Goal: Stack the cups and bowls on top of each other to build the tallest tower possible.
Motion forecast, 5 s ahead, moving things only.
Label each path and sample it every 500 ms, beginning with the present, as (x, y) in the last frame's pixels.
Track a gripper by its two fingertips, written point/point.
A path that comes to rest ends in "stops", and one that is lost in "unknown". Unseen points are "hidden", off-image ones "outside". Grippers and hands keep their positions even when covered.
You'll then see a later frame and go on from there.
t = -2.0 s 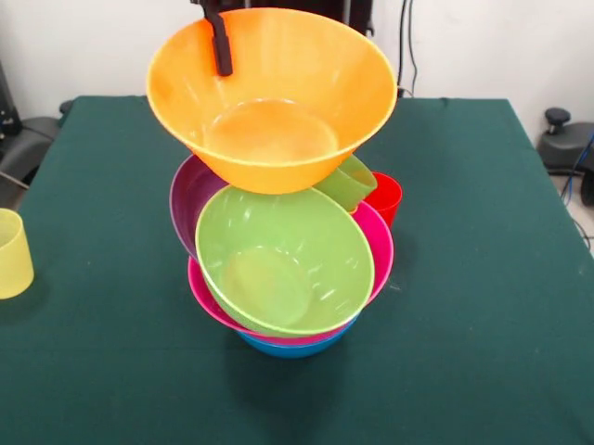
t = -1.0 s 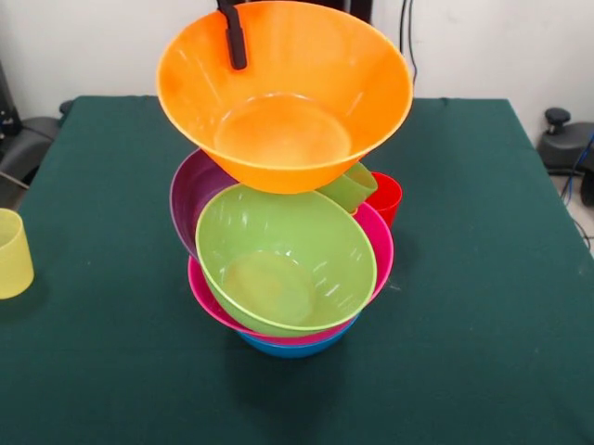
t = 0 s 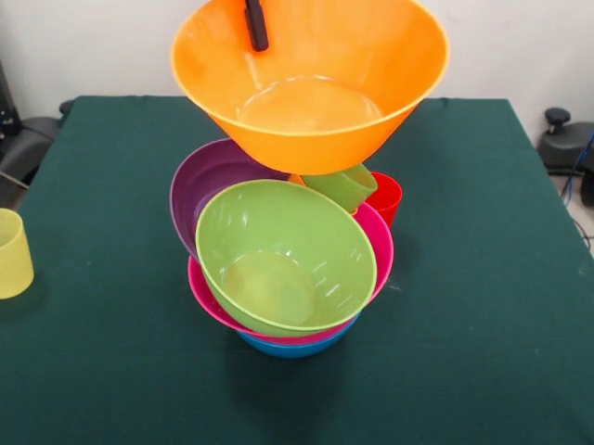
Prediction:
orange bowl: (310, 72) (293, 91) (277, 98) (269, 99) (273, 98) (283, 97) (288, 98) (295, 99) (289, 100) (282, 98) (277, 99)
robot gripper: (256, 46)/(262, 49) (250, 63)/(255, 66) (242, 70)/(248, 73) (239, 71)/(245, 74) (239, 71)/(244, 74) (239, 72)/(244, 75) (240, 75)/(246, 78) (242, 78)/(247, 81) (233, 81)/(239, 84) (224, 80)/(230, 83) (218, 79)/(226, 82)

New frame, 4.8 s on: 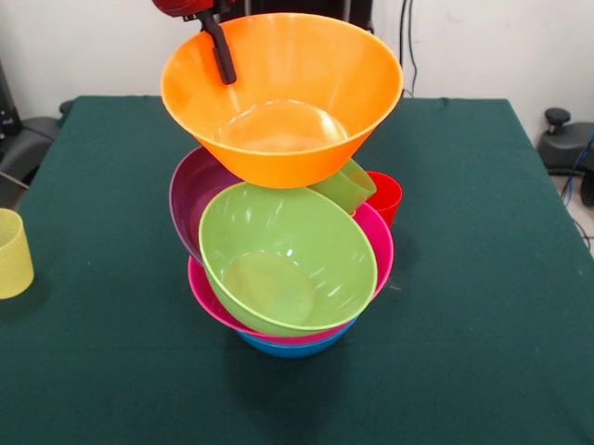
orange bowl: (282, 98) (269, 101) (267, 103) (268, 104) (269, 104) (270, 104) (273, 105) (273, 105) (272, 104) (277, 101) (279, 99)
robot gripper: (224, 80)/(229, 83) (211, 77)/(222, 81) (201, 76)/(226, 81) (201, 76)/(228, 81) (202, 76)/(229, 82) (203, 76)/(230, 82) (204, 77)/(232, 82) (204, 77)/(232, 82) (203, 75)/(231, 79) (203, 51)/(234, 51) (202, 37)/(233, 34)

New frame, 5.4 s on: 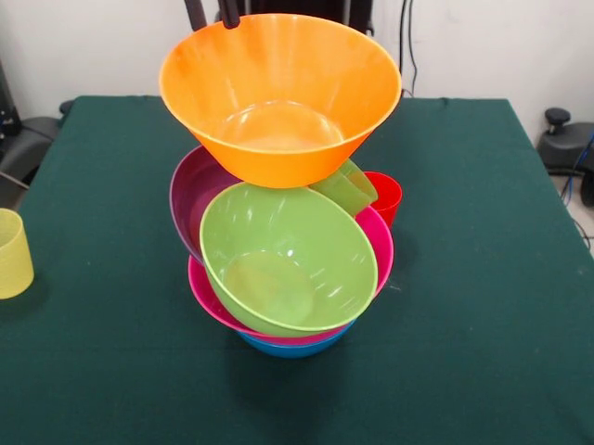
orange bowl: (280, 98) (279, 100) (287, 116) (311, 134) (251, 148) (277, 155) (273, 158) stops
green bowl: (289, 260) (289, 259) (295, 256) (306, 259) stops
green cup: (342, 185) (341, 185) (339, 191) (341, 206) stops
red cup: (373, 204) (373, 204) (373, 204) (361, 202) (320, 195) (424, 205) (548, 282) (592, 370) hidden hidden hidden
robot gripper: (200, 32)/(232, 27) (201, 32)/(232, 27) (201, 32)/(233, 28) (200, 31)/(232, 27) (196, 29)/(229, 26) (194, 28)/(228, 26) (195, 29)/(228, 27) (195, 38)/(225, 40) (191, 36)/(210, 42) (177, 46)/(190, 59) (186, 72)/(199, 91)

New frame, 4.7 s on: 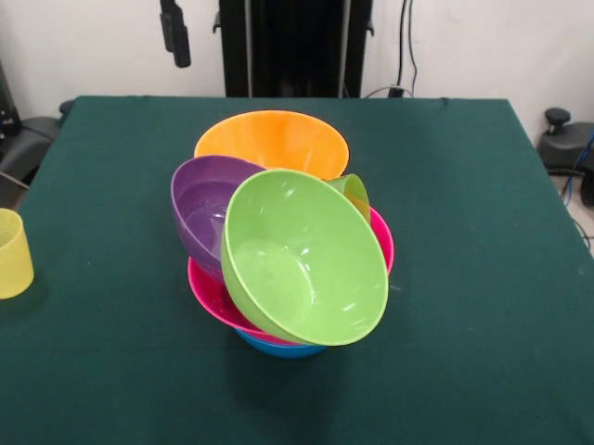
robot gripper: (172, 51)/(184, 66) (192, 82)/(206, 102) (197, 94)/(214, 118) (184, 105)/(202, 129) (170, 111)/(194, 134) (181, 122)/(218, 137) (188, 124)/(231, 133) (187, 123)/(231, 130) (181, 122)/(226, 129) (181, 135)/(226, 138) (180, 146)/(225, 144)

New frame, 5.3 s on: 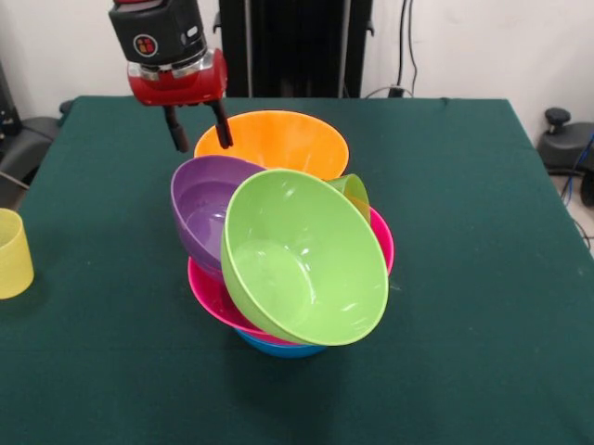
robot gripper: (183, 151)/(227, 147) (197, 169)/(241, 164) (199, 174)/(245, 169) (200, 172)/(246, 167) (197, 150)/(241, 143) (187, 128)/(230, 119) (172, 114)/(215, 105) (164, 117)/(206, 109) (158, 129)/(201, 122) (163, 147)/(207, 140) (174, 160)/(216, 153)

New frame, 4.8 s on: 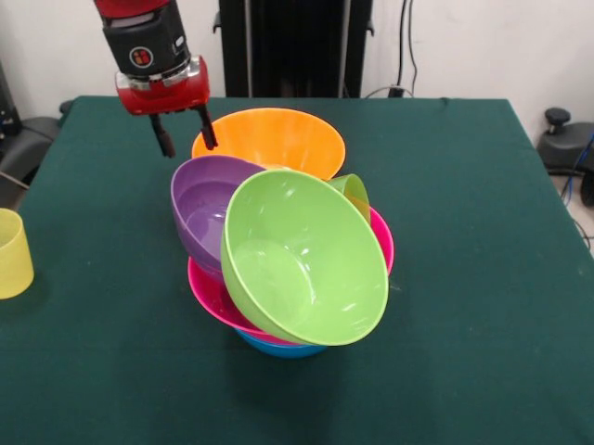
robot gripper: (170, 156)/(213, 148) (178, 165)/(220, 157) (182, 174)/(223, 167) (181, 180)/(222, 172) (182, 182)/(223, 174) (184, 184)/(226, 176) (187, 186)/(229, 177) (187, 186)/(229, 177) (187, 184)/(229, 176) (186, 180)/(227, 172) (186, 176)/(226, 169)

